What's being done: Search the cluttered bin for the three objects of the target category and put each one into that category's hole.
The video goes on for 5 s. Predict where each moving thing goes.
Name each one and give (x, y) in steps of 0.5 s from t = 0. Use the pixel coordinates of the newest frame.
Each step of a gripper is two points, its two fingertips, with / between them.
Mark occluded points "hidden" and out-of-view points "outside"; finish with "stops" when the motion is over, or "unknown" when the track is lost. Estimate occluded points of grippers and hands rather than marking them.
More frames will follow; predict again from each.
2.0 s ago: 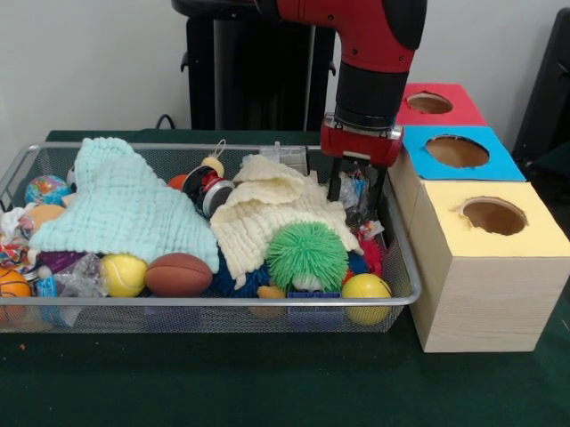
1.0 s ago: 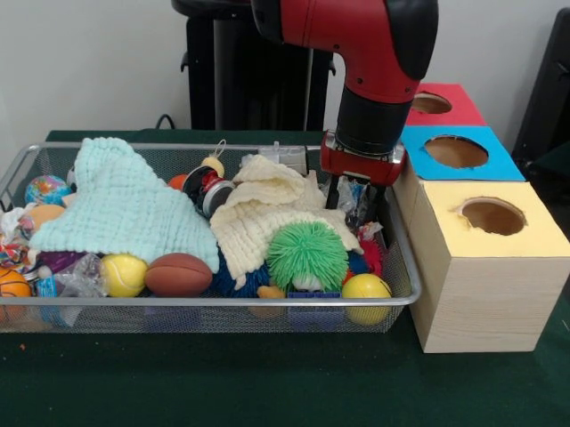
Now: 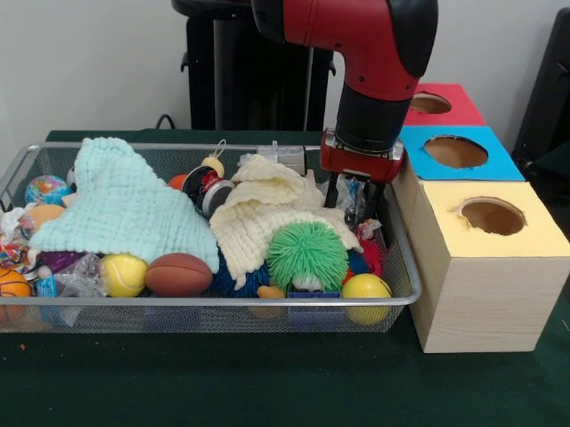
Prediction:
gripper: (359, 217)/(331, 212) (359, 217)/(331, 212) (359, 217)/(331, 212) (336, 211)/(336, 211) (337, 210)/(337, 210) (339, 206)/(339, 206) (344, 187)/(344, 187) (345, 172)/(345, 172) (350, 170)/(350, 170) (363, 175)/(335, 170) (364, 174)/(336, 169)

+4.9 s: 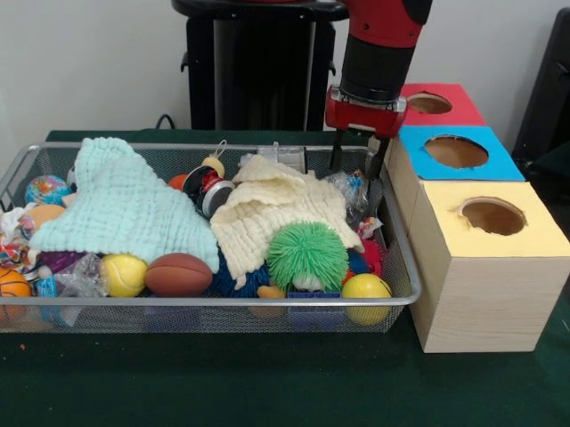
crushed silver can: hidden hidden hidden (350, 199) (349, 193) (347, 189) (343, 189) (341, 189) (341, 189) (342, 163) (346, 187)
gripper: (364, 177)/(335, 172) (368, 174)/(340, 169) (366, 175)/(339, 169) (366, 176)/(338, 171) (347, 194)/(319, 191) (343, 206)/(315, 203) (354, 206)/(327, 204) (345, 206)/(338, 205) (346, 205)/(339, 204) (354, 177)/(348, 176) (366, 140)/(366, 140)

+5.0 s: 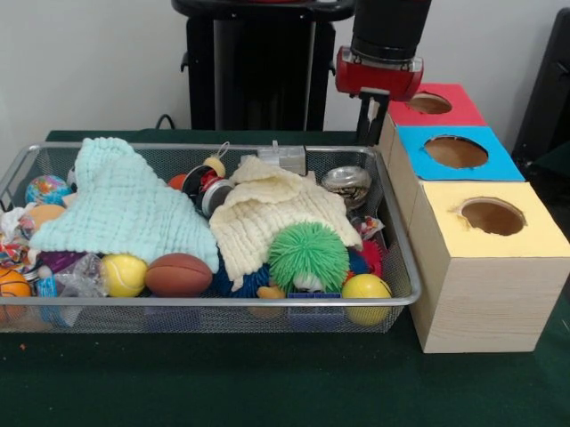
gripper: (364, 141)/(364, 141) (326, 174)/(326, 174) (312, 191)/(312, 191) (344, 199)/(344, 199) (368, 198)/(340, 195) (372, 196)/(342, 193) (366, 198)/(337, 195) (348, 200)/(320, 196) (335, 208)/(308, 203) (336, 216)/(308, 212) (335, 218)/(308, 214)

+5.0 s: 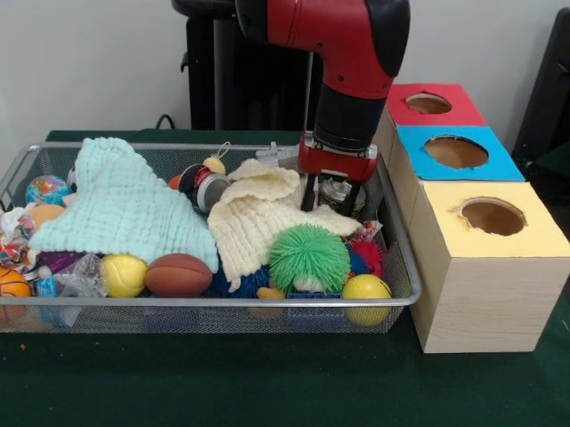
cream cloth: (269, 220) (270, 220) (270, 221) (270, 218) (257, 216) (245, 215) (246, 216) (245, 217) (242, 215) stops
gripper: (335, 218)/(308, 214) (330, 221)/(328, 220) (329, 221)/(329, 221) (326, 205)/(326, 205) (267, 178)/(267, 178) (223, 173)/(223, 173) (230, 176)/(230, 176) (224, 181)/(224, 181) (236, 185)/(208, 182) (238, 186)/(208, 183) (261, 153)/(229, 150)

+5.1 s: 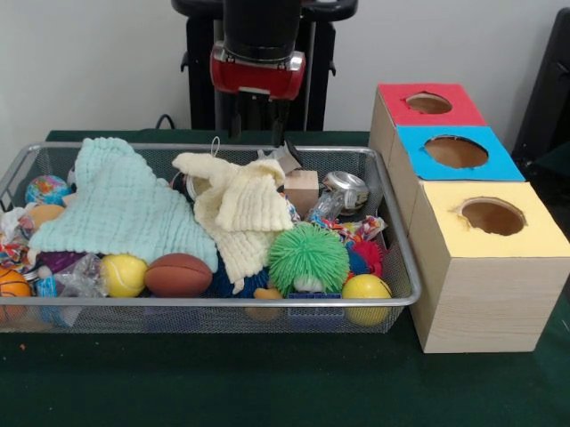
gripper: (265, 149)/(232, 145) (303, 146)/(270, 143) (352, 162)/(321, 162) (348, 171)/(317, 170) (332, 175)/(301, 173) (328, 186)/(296, 183) (328, 192)/(296, 189) (323, 194)/(291, 190) (316, 200)/(286, 197) (324, 203)/(294, 201) (366, 197)/(336, 195)

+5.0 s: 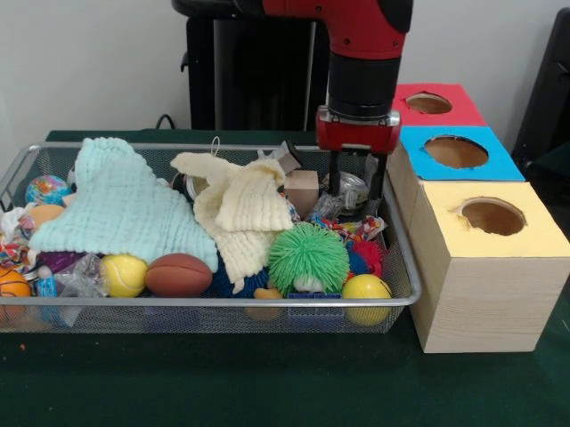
gripper: (366, 197)/(336, 195) (376, 194)/(346, 191) (373, 190)/(344, 187) (360, 185)/(331, 181) (344, 186)/(315, 181) (336, 192)/(308, 186) (328, 194)/(301, 188) (327, 190)/(297, 184) (338, 186)/(307, 181) (348, 187)/(317, 183) (351, 191)/(321, 187)

